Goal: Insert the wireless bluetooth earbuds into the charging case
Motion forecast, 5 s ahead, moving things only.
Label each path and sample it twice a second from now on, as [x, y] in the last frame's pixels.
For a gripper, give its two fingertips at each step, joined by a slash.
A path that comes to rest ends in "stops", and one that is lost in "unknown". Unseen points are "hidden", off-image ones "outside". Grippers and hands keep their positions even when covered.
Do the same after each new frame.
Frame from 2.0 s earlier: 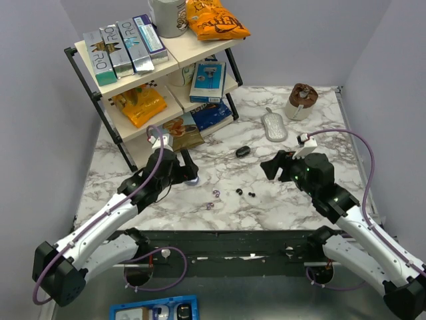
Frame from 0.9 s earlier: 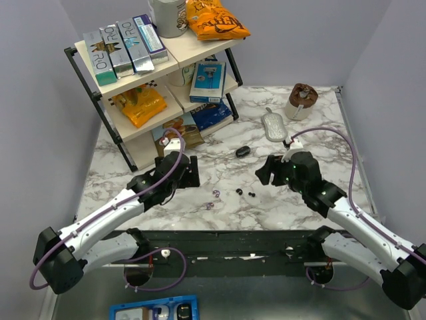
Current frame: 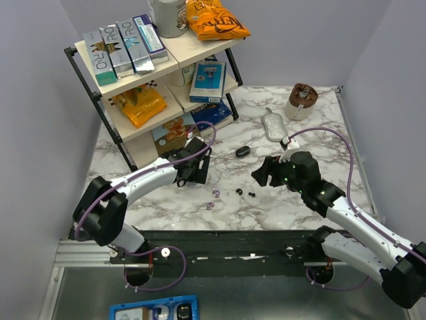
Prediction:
purple charging case: hidden hidden hidden hidden [192, 180] [192, 181] hidden [219, 178] [229, 184] [232, 189] [232, 190]
robot's left gripper: [179, 174]/[199, 178] [179, 177]/[199, 182] [183, 178]/[201, 182] [184, 179]/[201, 182] [183, 178]/[201, 181] [185, 179]/[200, 182] [193, 171]/[208, 175] [219, 177]/[230, 190] [228, 176]/[236, 192] [232, 182]/[240, 199] [232, 182]/[240, 198]
robot's right gripper: [252, 173]/[266, 171] [252, 173]/[265, 170] [252, 173]/[265, 171] [252, 173]/[265, 170] [252, 173]/[265, 170] [252, 174]/[265, 171] [252, 167]/[265, 164] [248, 163]/[263, 159] [241, 182]/[253, 174] [232, 191]/[244, 182] [230, 190]/[240, 182]

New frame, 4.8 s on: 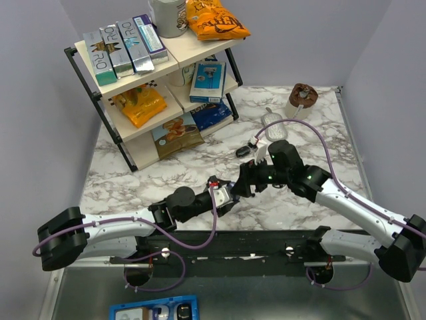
robot's left gripper: [233, 183]/[240, 200] [231, 180]/[239, 197] [229, 179]/[238, 196] [227, 179]/[237, 199] [221, 177]/[234, 198] [219, 175]/[235, 192] [215, 175]/[228, 197] [224, 178]/[234, 202] [228, 184]/[236, 206] stops
robot's right gripper: [231, 191]/[243, 183] [229, 189]/[236, 184] [230, 189]/[233, 187] [230, 191]/[233, 189] [234, 190]/[237, 187] [237, 184]/[240, 181] [238, 190]/[240, 187] [233, 192]/[236, 190] [230, 193]/[233, 191] [230, 196]/[232, 194] [230, 197]/[232, 195]

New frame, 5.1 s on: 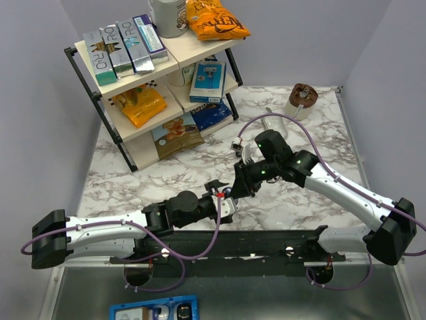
purple charging case: [230, 195] [230, 196] [230, 196] [231, 196] [231, 197] [230, 197] [230, 195] [231, 194] [232, 191] [236, 185] [249, 178]
robot's left gripper: [230, 185]/[238, 207] [231, 186]/[238, 208] [232, 188]/[238, 206] [232, 188]/[239, 206] [232, 188]/[240, 205] [229, 188]/[237, 205] [228, 187]/[236, 204] [228, 186]/[237, 203] [228, 184]/[236, 202] [223, 180]/[235, 200] [215, 178]/[229, 198]
robot's right gripper: [229, 198]/[232, 195] [229, 198]/[232, 195] [230, 198]/[232, 196] [231, 193]/[239, 185] [230, 194]/[239, 186] [231, 191]/[240, 184] [234, 189]/[244, 181] [231, 192]/[238, 187] [232, 190]/[232, 190] [240, 183]/[240, 183] [255, 172]/[255, 172]

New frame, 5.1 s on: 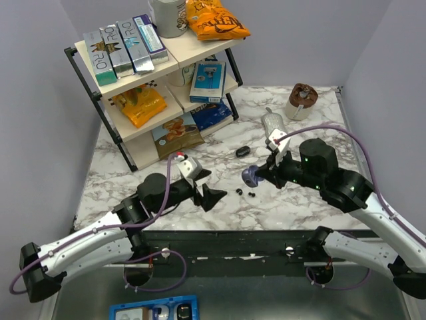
purple charging case: [252, 176] [241, 189] [241, 190] [240, 191] [240, 191] [240, 192] [240, 192] [240, 191] [234, 185] [213, 178] [197, 176]
robot's left gripper: [214, 174]/[227, 193] [227, 183]/[233, 204] [233, 186]/[238, 205] [236, 186]/[241, 203] [239, 186]/[242, 201] [237, 189]/[241, 205] [240, 187]/[243, 201] [241, 192]/[242, 199] [234, 188]/[236, 194] [207, 178]/[211, 182] [200, 179]/[205, 182]
robot's right gripper: [257, 170]/[257, 170] [245, 181]/[245, 181] [244, 183]/[244, 183] [242, 184]/[242, 184] [242, 185]/[242, 185] [242, 185]/[242, 185] [242, 185]/[242, 185] [242, 185]/[242, 185] [240, 190]/[248, 170] [244, 178]/[254, 171] [226, 189]/[231, 186]

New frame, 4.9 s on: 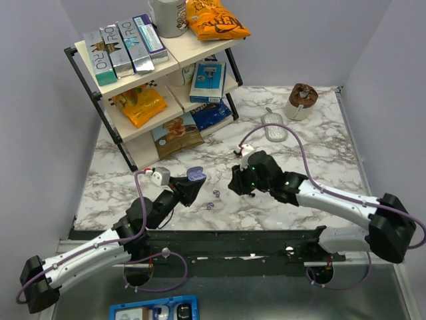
purple charging case: [196, 175] [201, 179] [198, 181] [198, 182] [198, 184] [199, 185] [200, 185] [200, 185] [201, 186] [200, 186] [197, 185]
robot's left gripper: [198, 176]/[203, 179] [203, 182]/[208, 186] [200, 185]/[205, 189] [199, 186]/[204, 190] [200, 187]/[205, 191] [201, 188]/[206, 192] [201, 188]/[206, 192] [201, 188]/[207, 192] [202, 189]/[207, 193] [202, 189]/[206, 193] [199, 187]/[204, 191]
robot's right gripper: [229, 185]/[233, 183] [221, 190]/[225, 187] [220, 189]/[224, 186] [216, 189]/[221, 185] [217, 189]/[222, 185] [217, 192]/[223, 188] [215, 192]/[221, 188] [214, 193]/[220, 189] [214, 194]/[218, 191] [213, 193]/[219, 188] [202, 191]/[209, 186]

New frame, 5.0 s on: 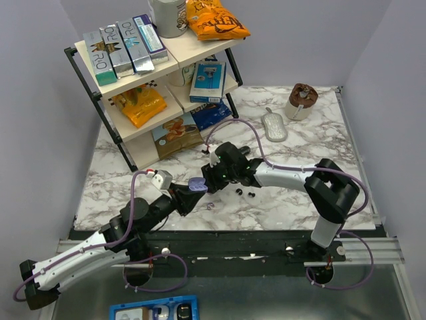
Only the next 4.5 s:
purple charging case: [197, 185] [198, 185] [198, 185] [199, 185] [200, 185] [203, 187] [212, 184] [228, 184] [240, 175] [245, 169]
robot's left gripper: [199, 187]/[204, 191] [199, 188]/[204, 192] [200, 188]/[205, 192] [201, 188]/[206, 192] [201, 189]/[206, 192] [202, 190]/[207, 193] [213, 185]/[218, 190] [230, 185]/[234, 190] [244, 173]/[247, 180] [248, 167]/[252, 173]
robot's right gripper: [202, 191]/[209, 186] [204, 195]/[210, 191] [210, 193]/[214, 191] [220, 189]/[220, 189] [224, 183]/[224, 183] [231, 177]/[231, 177] [238, 167]/[238, 167] [242, 167]/[242, 167] [245, 165]/[245, 165] [249, 161]/[249, 161]

